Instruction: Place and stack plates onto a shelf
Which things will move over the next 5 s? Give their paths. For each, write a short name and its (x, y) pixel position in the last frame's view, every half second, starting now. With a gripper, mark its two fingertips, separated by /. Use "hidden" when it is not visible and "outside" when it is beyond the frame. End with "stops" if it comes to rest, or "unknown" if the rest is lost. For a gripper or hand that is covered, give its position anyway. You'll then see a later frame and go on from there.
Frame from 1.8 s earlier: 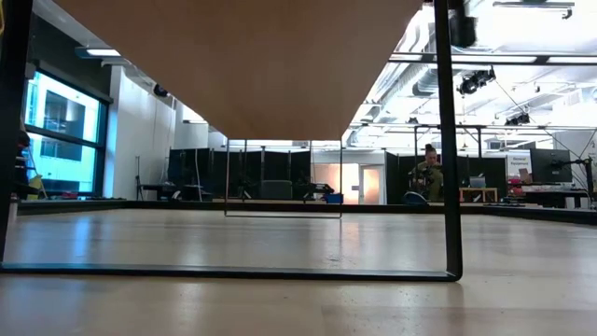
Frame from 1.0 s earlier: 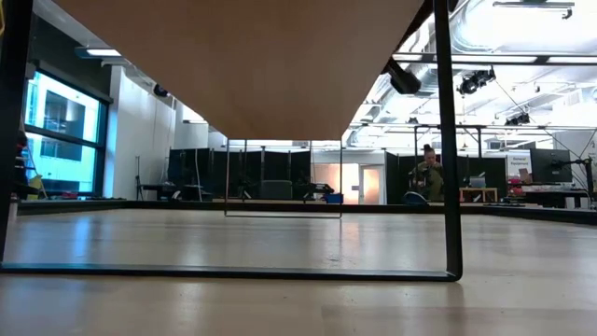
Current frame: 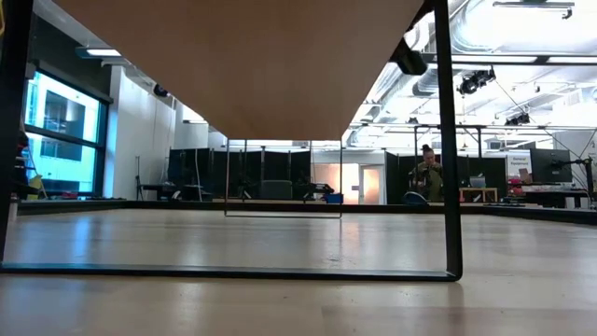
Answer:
robot's right gripper: (340, 56)/(352, 71) (375, 66)/(382, 78) (350, 76)/(351, 77) (341, 91)/(341, 91) (358, 37)/(358, 37) (370, 34)/(370, 34) (371, 43)/(371, 43) (373, 53)/(373, 53) (374, 60)/(374, 60) (375, 64)/(375, 64) (376, 66)/(376, 66)

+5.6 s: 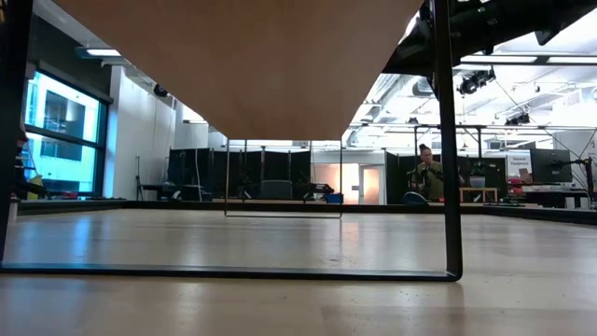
robot's right gripper: (377, 68)/(377, 68) (379, 75)/(379, 75) (383, 84)/(383, 84) (385, 90)/(385, 90) (385, 92)/(385, 92) (386, 93)/(386, 93) (386, 94)/(386, 94) (383, 83)/(383, 83) outside outside outside

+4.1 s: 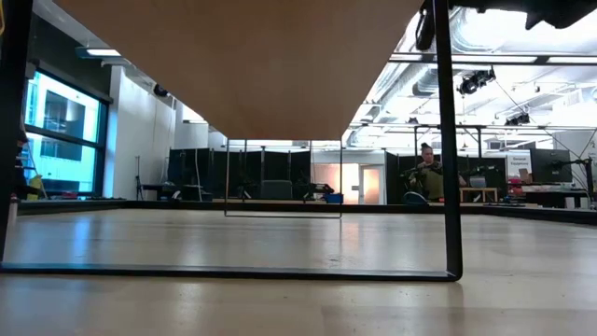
robot's left gripper: outside outside outside outside (179, 19)/(179, 19) (181, 29)/(181, 29) (181, 30)/(181, 30) (168, 20)/(168, 20) (164, 64)/(164, 64) stops
robot's right gripper: outside outside outside outside outside outside (427, 23)/(427, 23) (465, 13)/(465, 13) (466, 12)/(466, 12) (468, 55)/(468, 55) (477, 71)/(477, 71)

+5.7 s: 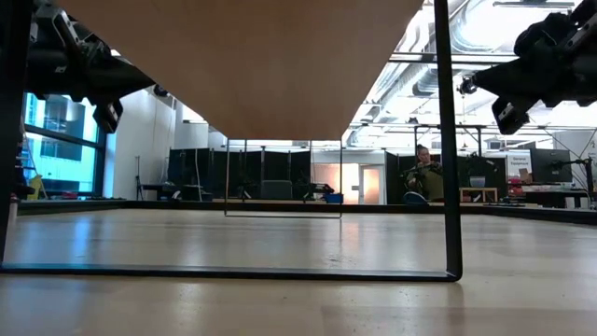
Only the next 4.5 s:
robot's left gripper: (164, 67)/(164, 67) (164, 67)/(164, 66) (164, 66)/(164, 66) (162, 65)/(162, 65) (152, 56)/(151, 56) stops

